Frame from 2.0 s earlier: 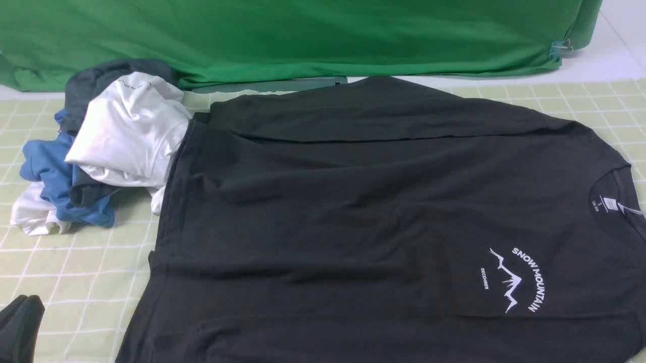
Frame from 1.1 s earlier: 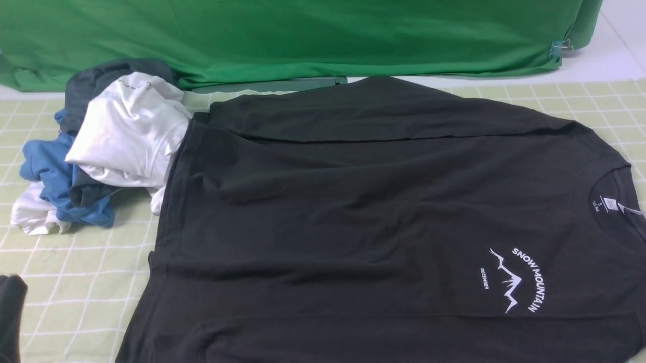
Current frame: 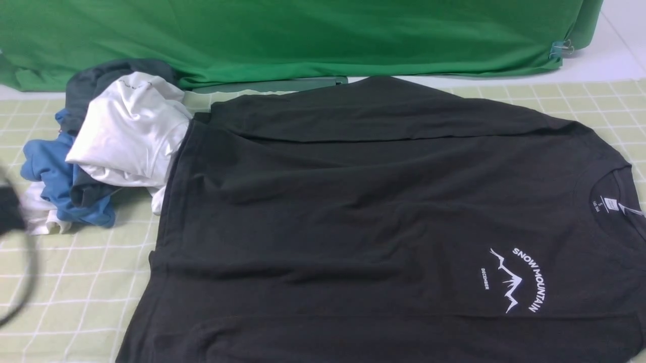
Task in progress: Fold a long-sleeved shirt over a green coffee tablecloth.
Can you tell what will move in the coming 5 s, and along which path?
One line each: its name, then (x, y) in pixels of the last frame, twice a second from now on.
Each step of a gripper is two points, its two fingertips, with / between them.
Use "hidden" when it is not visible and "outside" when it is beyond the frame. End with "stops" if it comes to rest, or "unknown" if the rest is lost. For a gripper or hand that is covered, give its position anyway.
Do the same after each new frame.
robot's left gripper: (7, 202)/(9, 202) (142, 334)/(142, 334) (149, 324)/(174, 328) (159, 341)/(178, 344) (166, 284)/(167, 284) (176, 126)/(178, 126) (191, 129)/(192, 129) (174, 117)/(205, 131) (199, 176)/(200, 176) (184, 273)/(184, 273) (184, 276)/(185, 277)
robot's right gripper: outside outside (599, 244)/(599, 244) (599, 231)/(600, 231) (599, 230)/(601, 230) (600, 229)/(601, 228) (594, 261)/(597, 260) (543, 345)/(573, 326) outside/(514, 356) (483, 345)/(507, 328) (506, 349)/(507, 348)

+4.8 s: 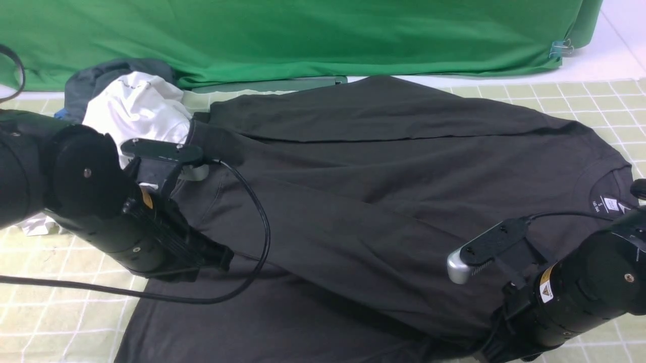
black long-sleeved shirt: (384, 232) (391, 237) (399, 243) (402, 245) (403, 247) (406, 258) stops
robot's left gripper: (190, 271)/(191, 271) (166, 275)/(167, 275) (133, 362)/(135, 362) outside outside outside outside (149, 215)/(175, 215) (227, 167)/(257, 160) (227, 163)/(257, 147) (226, 157)/(242, 149)
robot's right gripper: (493, 343)/(497, 340) outside outside outside outside outside outside outside outside/(576, 361) outside/(572, 355) (548, 360)/(567, 347)

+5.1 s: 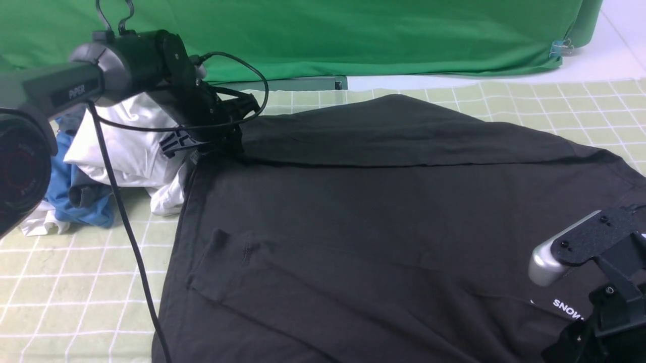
robot's left gripper: (232, 152)/(239, 148) (236, 144)/(238, 144) (221, 133)/(224, 133) (187, 220)/(190, 220) (180, 280)/(193, 280) (156, 277)/(204, 280) outside outside outside outside outside
robot's right gripper: (548, 360)/(566, 347) (568, 345)/(585, 330) (609, 233)/(609, 233) (610, 234)/(611, 234) (603, 227)/(604, 226) (633, 202)/(636, 201) (619, 241)/(621, 240) (614, 239)/(616, 238) (591, 295)/(592, 294) outside outside

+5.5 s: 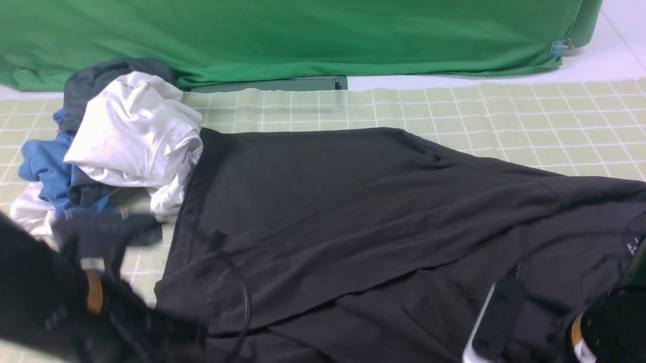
black long-sleeved shirt: (406, 270) (403, 231) (391, 202) (390, 195) (392, 192) stops
robot's left gripper: (148, 361)/(151, 361) (160, 198)/(162, 198) (194, 129)/(196, 128) (205, 116)/(207, 116) (191, 109)/(206, 103) (235, 115)/(235, 114) (339, 156)/(339, 156) (305, 91)/(306, 90) (223, 83)/(224, 83) (215, 220)/(216, 221) (219, 221)/(220, 221)
robot's right gripper: outside (539, 233)/(541, 231) (497, 144)/(499, 142) (474, 132)/(476, 130) (457, 126)/(470, 114) (490, 94)/(491, 93) (512, 91)/(512, 90) (618, 126)/(618, 126) (619, 177)/(637, 176) (597, 190)/(620, 188) (595, 191)/(618, 187)

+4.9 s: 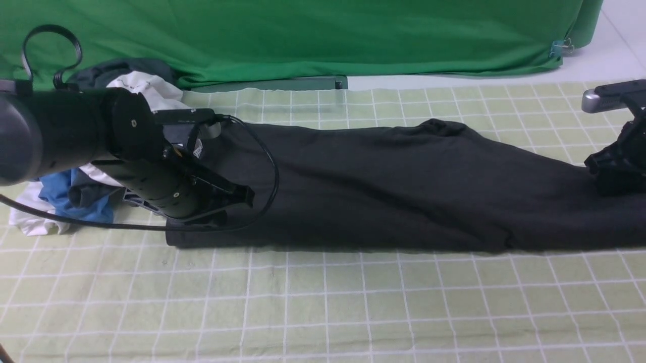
black long-sleeved shirt: (394, 191) (394, 191) (396, 190) (401, 188) (401, 189) (402, 189) (407, 187) (411, 187) (411, 187) (411, 187) (426, 185)
robot's right gripper: (599, 190)/(614, 188) (595, 191)/(616, 187) (615, 170)/(617, 169) (627, 163)/(629, 162) (616, 185)/(631, 182) (630, 180)/(630, 179) (642, 156)/(643, 156) outside outside outside outside

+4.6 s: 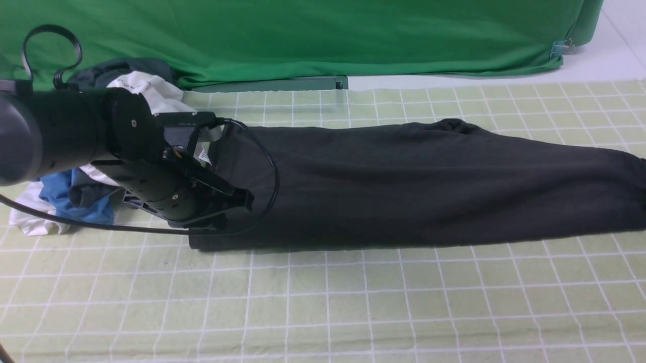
black long-sleeved shirt: (411, 187) (430, 185) (433, 182) (389, 185) (364, 188) stops
robot's left gripper: (219, 225)/(220, 225) (215, 231)/(216, 231) (175, 191)/(176, 191) (160, 192)/(161, 192) (160, 192)/(161, 192) (160, 192)/(161, 192) (222, 186)/(223, 186) (284, 187)/(285, 187) (248, 234)/(249, 234) (240, 167)/(241, 167) (248, 167)/(258, 165)
robot's right gripper: outside outside outside (381, 114)/(383, 113) (257, 196)/(261, 195) (211, 167)/(243, 160) (372, 57)/(372, 57) (445, 160)/(445, 160) (470, 243)/(470, 243) (486, 196)/(486, 196) (500, 166)/(501, 166)

